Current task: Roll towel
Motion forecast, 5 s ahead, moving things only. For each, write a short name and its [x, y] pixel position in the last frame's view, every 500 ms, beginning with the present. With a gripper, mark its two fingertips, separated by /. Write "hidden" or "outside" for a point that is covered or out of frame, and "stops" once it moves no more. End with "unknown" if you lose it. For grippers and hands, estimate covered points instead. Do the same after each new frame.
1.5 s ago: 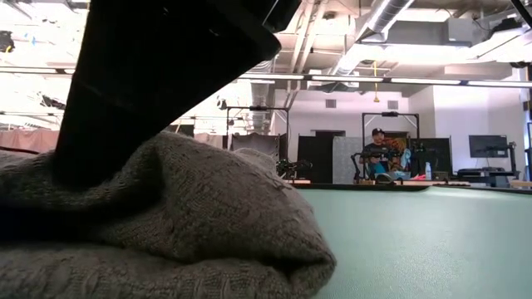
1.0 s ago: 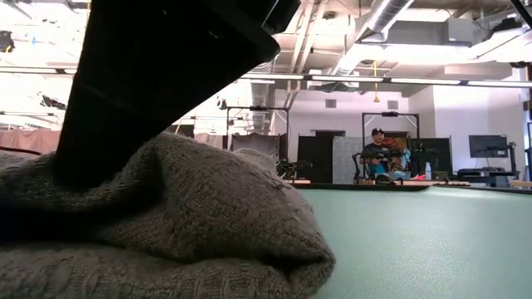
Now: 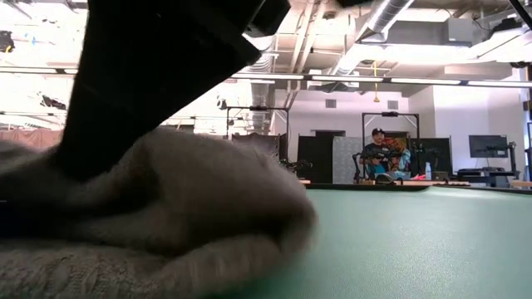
grey woven towel: [129, 221] [131, 215] [133, 209] [145, 203] [145, 209] [152, 211] [158, 209] [158, 209] [160, 213] [168, 220] [185, 230]
right gripper: [75, 178]/[85, 168] [109, 152]/[111, 142] [143, 126]/[137, 116] [187, 112]/[170, 96] [198, 94]/[175, 87] outside outside [272, 86]/[248, 70] [232, 137]/[204, 123] [261, 222]/[240, 205] [309, 218]/[291, 201]

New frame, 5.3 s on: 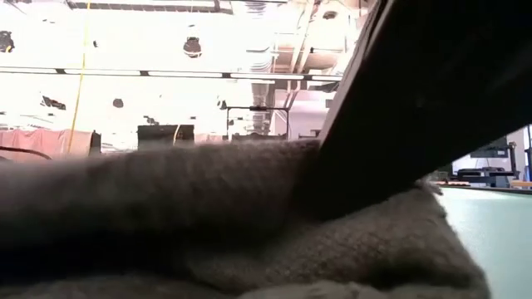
grey woven towel: [195, 237] [206, 240] [208, 241] [212, 243] [216, 246] [211, 243] [204, 222] [219, 202] [248, 200] [261, 170] [266, 148]
left gripper: outside outside outside outside outside outside outside outside [39, 151]/[59, 140] [105, 68]/[129, 59] outside
right gripper: [314, 218]/[301, 199] [329, 226]/[317, 208] [330, 230]/[317, 211] [327, 235]/[315, 216] [322, 242]/[311, 221] [317, 241]/[306, 219] [324, 198]/[312, 180] [339, 141]/[326, 129] outside [364, 110]/[336, 83] [378, 147]/[358, 117]

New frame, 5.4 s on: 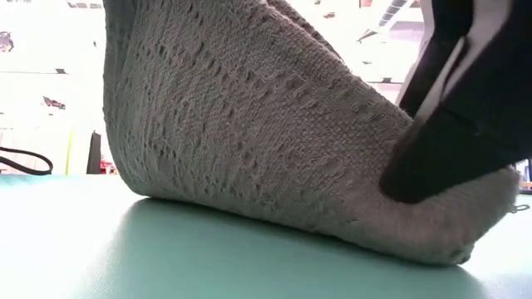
grey woven towel: [266, 135] [237, 87] [291, 58] [217, 82] [242, 95] [269, 107] [280, 111] [279, 109] [278, 118] [276, 142] [275, 160]
left gripper: outside outside outside outside [218, 13]/[226, 9] [208, 38]/[218, 31] outside outside outside outside [48, 83]/[82, 73]
right gripper: [397, 196]/[387, 162] [357, 37]/[349, 21] outside outside [299, 17]/[295, 10] [338, 18]/[332, 10] outside outside outside outside outside

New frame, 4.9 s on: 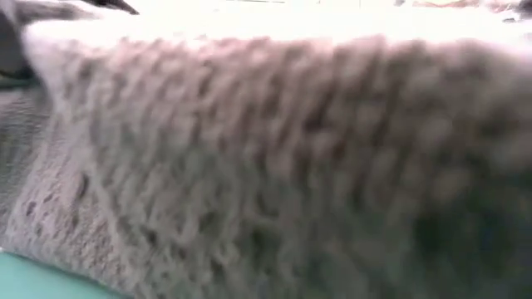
grey woven towel: [274, 162] [278, 154] [278, 162] [303, 184] [300, 190] [296, 200] [295, 203] [293, 203] [291, 202] [291, 202] [269, 193]
left gripper: [33, 81]/[71, 71] [105, 91]/[129, 81] [103, 98]/[127, 87] [173, 179]/[190, 172] [193, 181]/[208, 172] [198, 160]/[211, 150] [187, 156]/[201, 145] [174, 155]/[188, 143] [166, 153]/[181, 141] [165, 152]/[180, 140] [115, 173]/[136, 161]
right gripper: outside outside outside [378, 158]/[364, 153] [350, 141]/[340, 140] outside [457, 203]/[446, 191] [467, 206]/[455, 196] [470, 220]/[451, 200] [461, 246]/[423, 203] [447, 215]/[417, 179]

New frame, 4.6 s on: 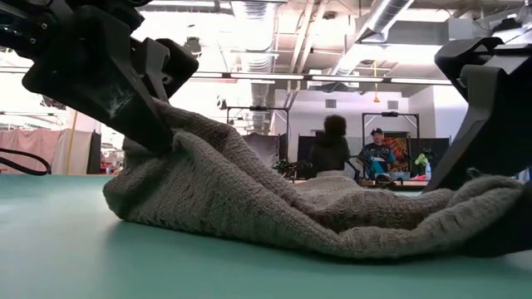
grey woven towel: [291, 202] [264, 190] [237, 179] [246, 169] [256, 160] [259, 167] [262, 173] [261, 163] [260, 153] [259, 148] [258, 164]
left gripper: [165, 152]/[180, 140] [103, 178]/[126, 167] [42, 204]/[72, 193] [84, 166]/[107, 156] [127, 128]/[143, 120] [150, 144]/[163, 136] [172, 159]/[183, 153] [162, 138]/[174, 131] [152, 117]/[164, 110] [145, 105]/[158, 98] [152, 133]/[163, 126]
right gripper: [459, 251]/[417, 203] [444, 206]/[417, 172] [429, 161]/[417, 141] [412, 150]/[403, 133] [396, 140]/[389, 125] [380, 151]/[374, 138] [364, 163]/[358, 152] [375, 149]/[368, 137] [387, 136]/[378, 122] [394, 129]/[384, 115] [387, 152]/[376, 140]

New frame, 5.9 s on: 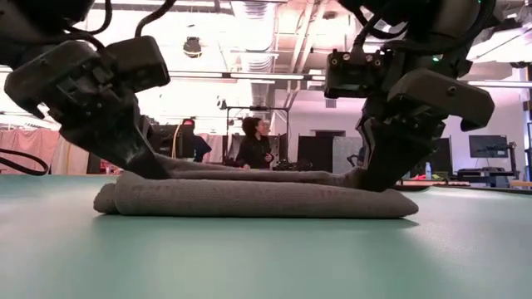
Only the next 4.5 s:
grey woven towel: [255, 193] [258, 194] [259, 195] [257, 197] [255, 195] [252, 194] [247, 198] [246, 202] stops
left gripper: [165, 182]/[173, 177] [132, 182]/[150, 178] [113, 184]/[137, 180] [146, 190]/[165, 185] [166, 194]/[181, 189] [162, 195]/[177, 189] [150, 195]/[166, 190] [142, 195]/[159, 191] stops
right gripper: [374, 192]/[362, 184] [379, 194]/[366, 186] [382, 195]/[369, 187] [380, 195]/[367, 186] [371, 178]/[360, 171] [355, 160]/[347, 154] [345, 178]/[337, 170] [342, 194]/[333, 187] [372, 192]/[364, 184] [470, 70]/[420, 73]

